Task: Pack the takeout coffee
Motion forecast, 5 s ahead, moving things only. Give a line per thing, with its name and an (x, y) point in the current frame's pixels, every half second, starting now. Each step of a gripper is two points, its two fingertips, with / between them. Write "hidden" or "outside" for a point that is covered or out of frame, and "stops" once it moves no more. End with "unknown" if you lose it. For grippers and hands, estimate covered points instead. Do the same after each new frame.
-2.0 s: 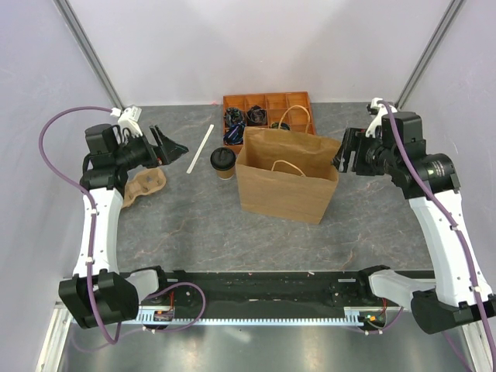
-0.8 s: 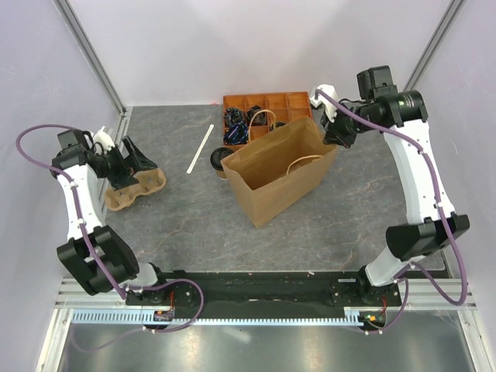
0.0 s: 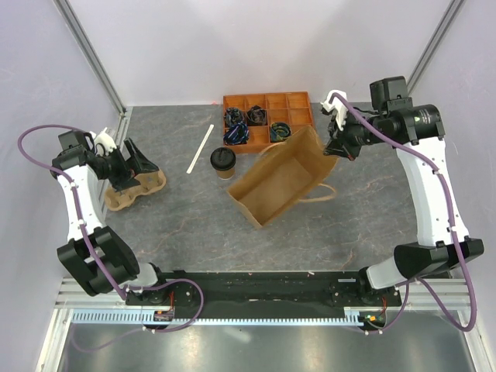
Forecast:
brown paper bag: (282, 177) (276, 185) (276, 183) (266, 197) (270, 191) (271, 190) (275, 189) (288, 187) (301, 197) (272, 197) (267, 197)
cardboard cup carrier: (136, 188) (136, 188) (136, 188) (136, 188) (136, 188) (136, 188) (138, 186) (141, 179) (152, 175) (170, 198) (176, 207)
robot's left gripper: (140, 181)/(157, 168) (140, 181)/(157, 169) (141, 181)/(157, 169) (128, 185)/(147, 172) (101, 202)/(124, 192) (96, 205)/(115, 198) (114, 204)/(117, 202) (113, 191)/(113, 191) (123, 182)/(123, 182) (146, 199)/(146, 199) (141, 189)/(152, 192)
robot's right gripper: (323, 152)/(323, 152) (314, 161)/(319, 150) (317, 149)/(317, 149) (304, 161)/(304, 161) (298, 147)/(298, 147) (301, 151)/(301, 151) (301, 148)/(301, 148) (306, 139)/(306, 139) (296, 142)/(296, 142) (293, 150)/(293, 150) (291, 153)/(291, 153)

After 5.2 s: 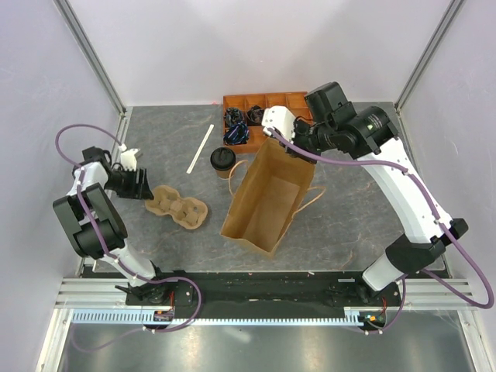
brown paper bag: (268, 198) (275, 204) (272, 206) (268, 207) (263, 208) (261, 208) (262, 209) (263, 205) (265, 198) (262, 200) (258, 205)
cardboard cup carrier: (177, 207) (177, 207) (180, 185) (187, 149) (193, 112) (203, 139) (226, 123) (243, 128) (261, 154) (262, 181) (256, 211)
robot's left gripper: (141, 196)/(153, 197) (146, 200)/(155, 200) (150, 196)/(150, 196) (118, 109)/(118, 109) (144, 79)/(144, 79) (158, 114)/(158, 114) (187, 92)/(187, 92) (217, 102)/(217, 102) (240, 126)/(240, 126) (261, 163)/(261, 163) (263, 187)/(263, 187)
robot's right gripper: (291, 154)/(291, 154) (296, 156)/(296, 156) (287, 153)/(287, 153) (285, 156)/(285, 156) (280, 160)/(280, 160) (276, 157)/(276, 157) (273, 158)/(273, 158) (283, 150)/(283, 150) (285, 145)/(285, 145) (281, 148)/(281, 148) (281, 156)/(281, 156)

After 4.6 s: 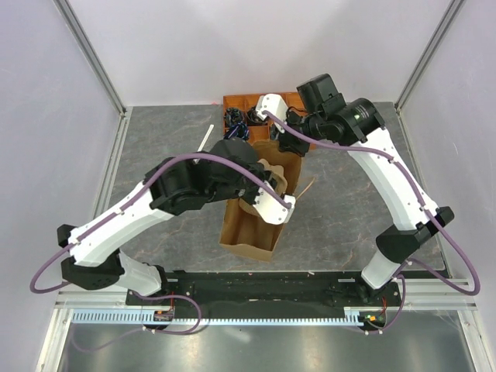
brown paper bag: (261, 201) (257, 206) (257, 212) (266, 209) (278, 204) (277, 205) (276, 205) (277, 209) (282, 207) (280, 194) (288, 187)
cardboard cup carrier: (262, 188) (253, 221) (260, 224) (269, 221) (279, 215) (280, 215) (279, 215) (280, 215) (281, 213) (282, 203) (294, 202)
robot's left gripper: (263, 168)/(263, 168) (260, 198)/(260, 198) (262, 197)/(260, 202) (276, 170)/(272, 190) (240, 140)/(246, 174) (211, 125)/(225, 141) (210, 144)/(223, 154) (201, 147)/(214, 154) (200, 150)/(214, 156) (195, 137)/(213, 144) (216, 143)/(235, 158)
robot's right gripper: (280, 149)/(280, 149) (282, 162)/(282, 162) (282, 169)/(282, 169) (285, 171)/(285, 171) (310, 164)/(310, 164) (316, 184)/(330, 160) (306, 163)/(314, 132) (277, 170)/(272, 140) (273, 170)/(271, 163) (290, 160)/(290, 160) (312, 164)/(312, 164)

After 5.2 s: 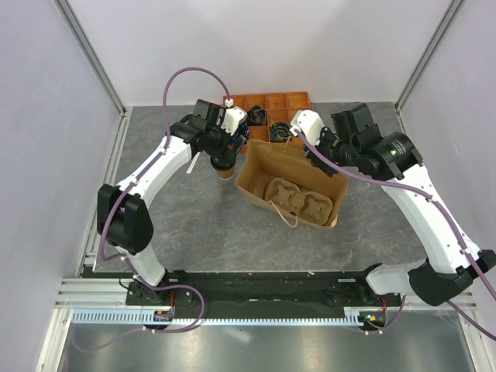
brown paper bag: (291, 184) (295, 185) (305, 176) (305, 180) (303, 181) (301, 192) (300, 196) (299, 195) (298, 191) (294, 187) (291, 189)
cardboard cup carrier: (298, 202) (295, 196) (309, 178) (310, 184) (307, 183) (303, 190) (301, 195) (301, 196) (303, 193) (305, 191) (299, 192)
coffee cup with black lid: (223, 163) (223, 163) (223, 163) (220, 163) (220, 164) (220, 164) (221, 164) (221, 164) (219, 162) (223, 154) (234, 158)
robot's left gripper: (216, 145)/(234, 159) (216, 149)/(233, 162) (218, 151)/(235, 164) (218, 148)/(235, 161) (215, 146)/(234, 160) (213, 148)/(230, 160) (214, 151)/(230, 162) (214, 152)/(230, 163) (214, 153)/(229, 163) (210, 141)/(227, 153) (206, 140)/(220, 160)
robot's right gripper: (312, 162)/(312, 162) (315, 160)/(315, 160) (325, 150)/(325, 150) (326, 153)/(326, 153) (323, 154)/(323, 154) (315, 164)/(315, 164) (313, 167)/(313, 167) (313, 167)/(313, 167) (314, 167)/(314, 167) (316, 165)/(316, 165) (311, 164)/(311, 164)

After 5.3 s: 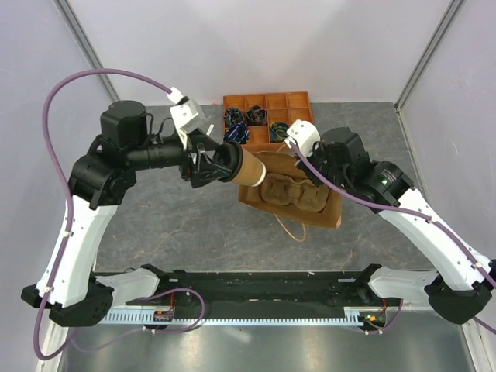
brown paper bag: (291, 190) (288, 195) (280, 197) (273, 202) (265, 208) (250, 208) (250, 211) (252, 213) (256, 206) (253, 203) (250, 201)
cardboard cup carrier: (294, 192) (288, 195) (281, 198) (276, 202) (273, 208) (265, 215) (259, 219) (261, 221) hidden hidden hidden
coffee cup with black lid: (239, 165) (267, 184) (269, 189) (263, 188) (258, 192) hidden hidden hidden hidden hidden hidden
robot's left gripper: (222, 148)/(232, 170) (255, 166)/(260, 195) (265, 176)/(267, 203) (259, 176)/(262, 201) (252, 181)/(255, 204) (248, 182)/(251, 206) (246, 194)/(244, 218) (254, 192)/(249, 218) (266, 197)/(259, 221) (263, 186)/(258, 212) (266, 191)/(260, 215)
robot's right gripper: (303, 164)/(303, 164) (294, 169)/(294, 169) (291, 171)/(291, 171) (289, 179)/(289, 179) (281, 194)/(281, 194) (274, 199)/(274, 199) (271, 210)/(271, 210) (269, 192)/(269, 192) (269, 192)/(269, 192) (268, 183)/(268, 183) (262, 183)/(262, 183)

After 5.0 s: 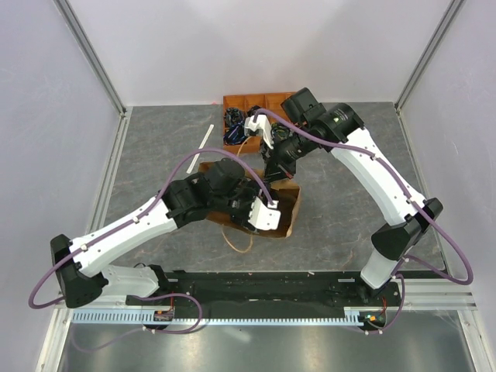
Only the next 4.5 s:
brown paper bag: (250, 201) (249, 197) (247, 201) (243, 211) (247, 210) (243, 205) (244, 204) (248, 196) (253, 171) (262, 160)
robot's left gripper: (266, 191)/(260, 214) (271, 190)/(265, 213) (271, 196)/(264, 218) (273, 200)/(266, 221) (271, 196)/(265, 217) (267, 191)/(262, 212) (270, 188)/(266, 209) (272, 185)/(267, 206) (274, 176)/(270, 196) (276, 171)/(273, 191)
robot's right gripper: (262, 183)/(262, 183) (262, 182)/(262, 182) (262, 186)/(262, 186) (260, 189)/(260, 189) (259, 186)/(259, 186) (256, 184)/(256, 184) (256, 184)/(256, 184) (257, 176)/(257, 176) (259, 158)/(263, 148) (263, 145)/(274, 128)

